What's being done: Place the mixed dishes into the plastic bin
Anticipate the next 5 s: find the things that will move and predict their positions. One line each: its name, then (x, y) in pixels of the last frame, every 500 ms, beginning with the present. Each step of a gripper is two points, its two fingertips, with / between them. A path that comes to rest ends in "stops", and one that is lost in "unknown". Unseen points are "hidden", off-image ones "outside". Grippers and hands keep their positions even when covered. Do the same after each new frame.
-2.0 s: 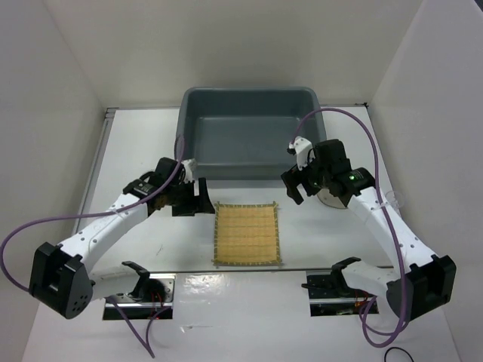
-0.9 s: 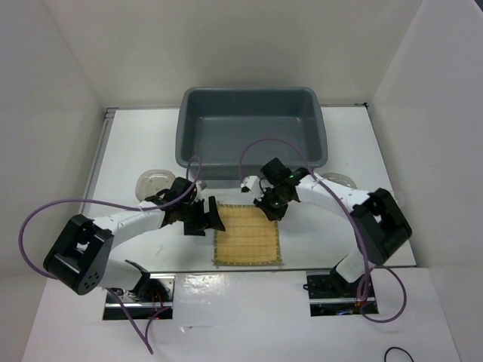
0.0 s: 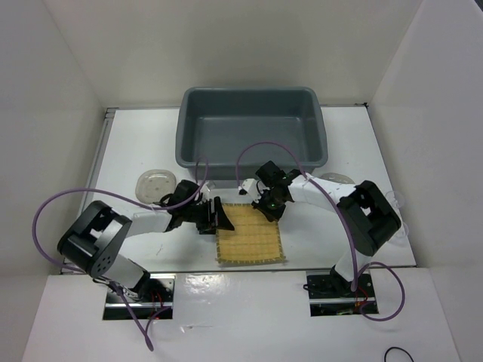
yellow woven bamboo mat: (250, 233) (255, 231) (252, 201) (272, 123) (270, 116) (268, 133) (265, 141) stops
robot's left gripper: (223, 232)/(234, 228) (236, 229)/(236, 229) (229, 212)/(230, 212) (252, 114)/(253, 114) (252, 115)/(252, 114) (252, 136)/(252, 135) (245, 147)/(256, 134) (218, 127)/(237, 119) (226, 138)/(255, 140) (165, 197)/(192, 196) (159, 211)/(186, 210)
robot's right gripper: (269, 221)/(269, 221) (274, 219)/(274, 219) (312, 183)/(312, 183) (341, 183)/(344, 182) (344, 183)/(347, 182) (345, 182)/(348, 181) (344, 182)/(348, 181) (345, 185)/(350, 184) (333, 193)/(346, 187) (334, 212)/(342, 202) (330, 221)/(335, 209)

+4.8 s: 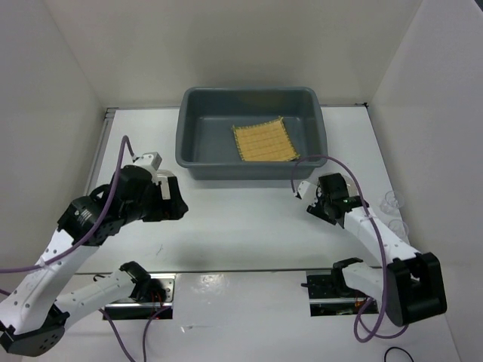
smoky glass plate: (337, 191) (338, 185) (340, 181) (341, 178) (341, 171) (345, 165) (343, 143) (337, 118) hidden (269, 139) (269, 141)
robot's right gripper: (331, 215)/(337, 203) (327, 216)/(333, 204) (328, 206)/(332, 197) (329, 203)/(336, 189) (335, 200)/(342, 187) (341, 191)/(341, 191) (347, 172)/(347, 172) (297, 129)/(297, 129) (270, 126)/(270, 126) (268, 157)/(269, 153) (274, 138)/(290, 117)

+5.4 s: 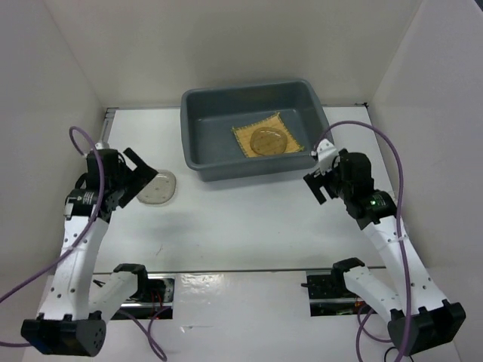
smoky glass plate: (155, 187) (155, 187) (155, 186) (154, 180) (153, 169) (149, 66) (222, 91) (270, 125) (268, 141) stops
robot's left gripper: (137, 191)/(157, 172) (125, 205)/(137, 183) (132, 196)/(137, 189) (134, 197)/(142, 186) (140, 187)/(140, 187) (136, 90)/(136, 90) (242, 103)/(242, 103) (254, 134)/(254, 134) (246, 150)/(256, 144) (232, 127)/(253, 118) (224, 145)/(224, 145)
robot's right gripper: (315, 186)/(338, 170) (321, 194)/(345, 181) (321, 194)/(344, 181) (320, 194)/(344, 181) (320, 194)/(344, 181) (321, 195)/(344, 181) (321, 196)/(345, 184) (322, 197)/(345, 185) (322, 197)/(345, 185) (340, 193)/(348, 190) (329, 125)/(329, 125)

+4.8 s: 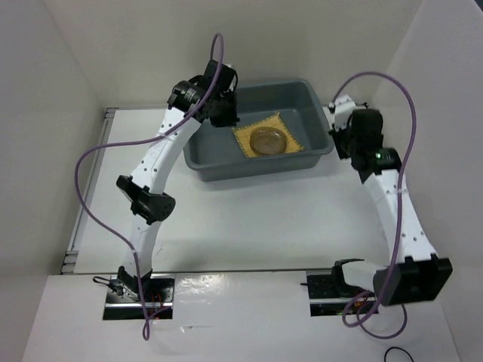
yellow woven bamboo mat: (267, 139) (265, 140) (266, 150) stops
smoky glass plate: (269, 141) (266, 143) (267, 153) stops
smoky glass plate: (268, 141) (266, 142) (267, 152) stops
grey plastic bin: (255, 129) (253, 132) (253, 139) stops
robot's left gripper: (235, 125)/(235, 125) (197, 159)/(197, 159) (197, 163)/(197, 163) (191, 151)/(196, 149) (148, 138)/(173, 135) (133, 185)/(160, 179) stops
robot's right gripper: (341, 143)/(341, 143) (312, 148)/(312, 148) (314, 164)/(314, 164) (325, 152)/(343, 140) (392, 193)/(420, 186) (386, 212)/(408, 205) (380, 208)/(399, 198) (371, 202)/(390, 192) (365, 198)/(381, 188) (368, 199)/(368, 199) (346, 125)/(346, 125)

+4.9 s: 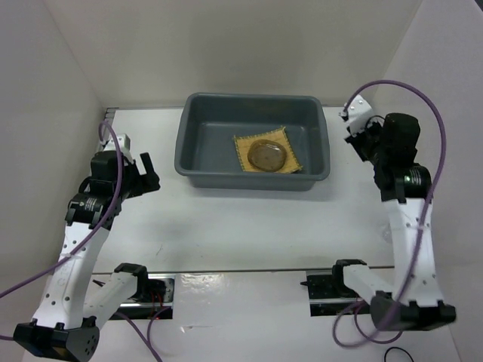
clear plastic cup: hidden (275, 114) hidden hidden hidden hidden hidden (219, 167) stops
robot's right gripper: (361, 136)/(361, 136) (272, 114)/(272, 114) (203, 150)/(203, 150) (216, 171)/(216, 171) (212, 171)/(214, 162) (248, 131)/(260, 112) (349, 191)/(372, 180) (395, 233)/(421, 234) (404, 236)/(427, 235) (375, 229)/(394, 221) (377, 232)/(385, 228)

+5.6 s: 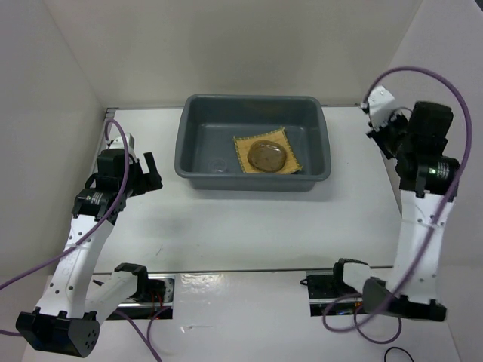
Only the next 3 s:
robot's right gripper: (385, 134)/(385, 134) (258, 102)/(258, 102) (225, 128)/(226, 128) (224, 148)/(224, 148) (223, 154)/(227, 144) (239, 96)/(261, 71) (340, 172)/(369, 157)

